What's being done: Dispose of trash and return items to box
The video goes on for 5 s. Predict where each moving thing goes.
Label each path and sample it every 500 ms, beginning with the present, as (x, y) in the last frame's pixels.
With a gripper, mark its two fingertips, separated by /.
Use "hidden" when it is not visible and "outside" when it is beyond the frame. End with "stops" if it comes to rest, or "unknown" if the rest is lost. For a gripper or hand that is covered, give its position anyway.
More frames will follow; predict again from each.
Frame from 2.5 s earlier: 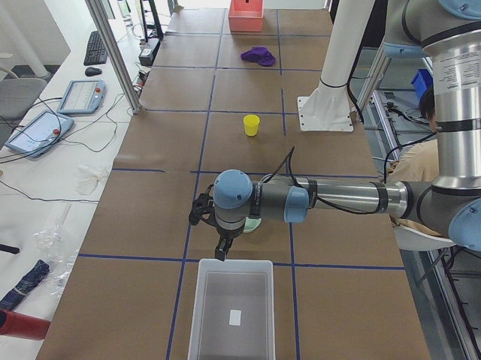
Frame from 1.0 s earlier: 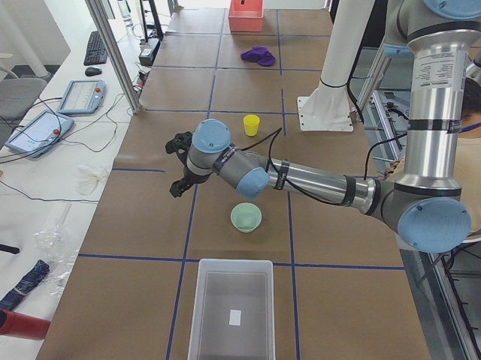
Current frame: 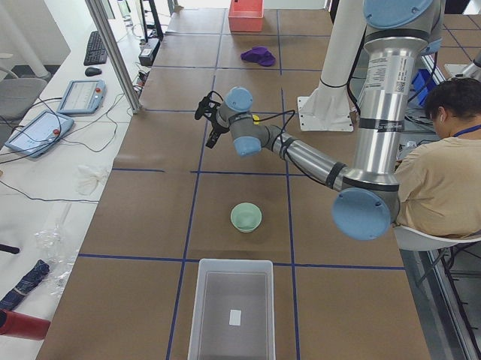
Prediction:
yellow cup: (251, 125) (251, 125) (251, 125) (248, 124) (238, 121) (228, 139) (219, 194) (219, 238) (229, 269) (243, 285) (257, 288)
robot's left gripper: (209, 144)/(218, 127) (235, 127)/(238, 111) (250, 132)/(248, 120) (253, 134)/(252, 125) (246, 125)/(246, 125) (221, 132)/(221, 131) (209, 179)/(210, 179) (206, 252)/(207, 251) (216, 283)/(216, 283) (235, 283)/(236, 282) (248, 289)/(252, 286)

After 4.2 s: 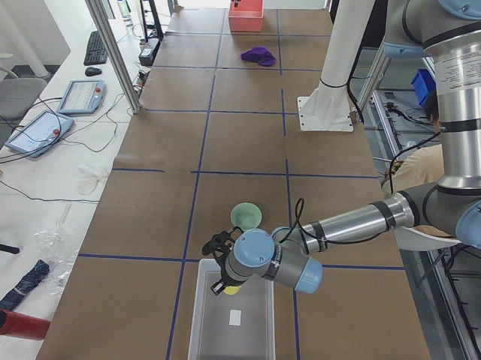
yellow cup: (233, 283) (251, 287) (256, 288) stops
purple cloth: (259, 56) (259, 56) (259, 56) (259, 56) (259, 56) (258, 56) (254, 48) (250, 40) (246, 30) (243, 2) (243, 13)
robot's left gripper: (224, 284)/(225, 284) (244, 285)/(245, 284) (246, 290)/(254, 285) (229, 274)/(245, 261) (209, 250)/(229, 232) (195, 236)/(216, 219) (191, 232)/(212, 215) (190, 231)/(211, 214) (187, 226)/(207, 208) (178, 213)/(196, 194) (178, 198)/(194, 179)
robot's right gripper: (236, 9)/(233, 3) (236, 10)/(233, 4) (236, 10)/(234, 5) (237, 12)/(234, 7) (244, 30)/(241, 25) (253, 54)/(248, 46) (258, 59)/(254, 54) (254, 51)/(254, 51) (244, 21)/(243, 21) outside outside

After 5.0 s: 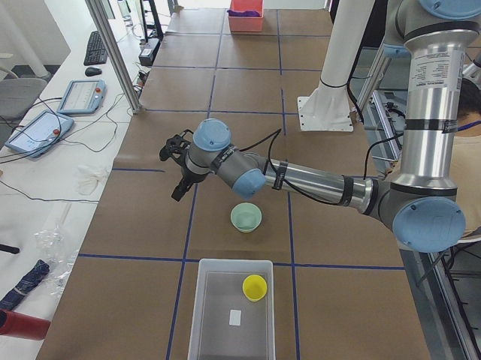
pale green bowl: (246, 218) (246, 218) (246, 218) (246, 218) (252, 207) (255, 197) (240, 225) (224, 260) (214, 279) (213, 286) (217, 290)
robot's left gripper: (178, 197)/(194, 178) (197, 200)/(209, 181) (224, 227)/(232, 207) (234, 237)/(240, 220) (239, 225)/(239, 224) (246, 210)/(247, 210) (229, 226)/(230, 226) (210, 268)/(210, 268) (200, 295)/(201, 294) (203, 291)/(204, 290) (204, 292)/(213, 281)
robot's right gripper: outside outside (241, 4)/outside stops

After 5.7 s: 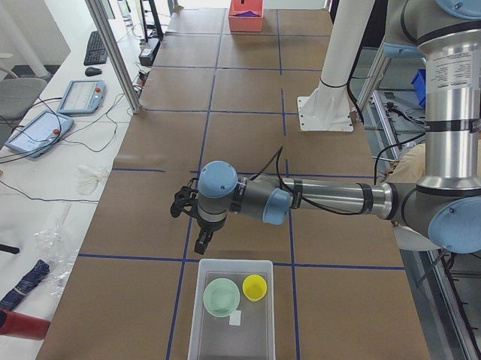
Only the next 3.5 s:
robot's left gripper: (202, 249)/(213, 225) (225, 248)/(229, 222) (219, 247)/(225, 220) (219, 252)/(225, 226) (224, 253)/(229, 226) stops

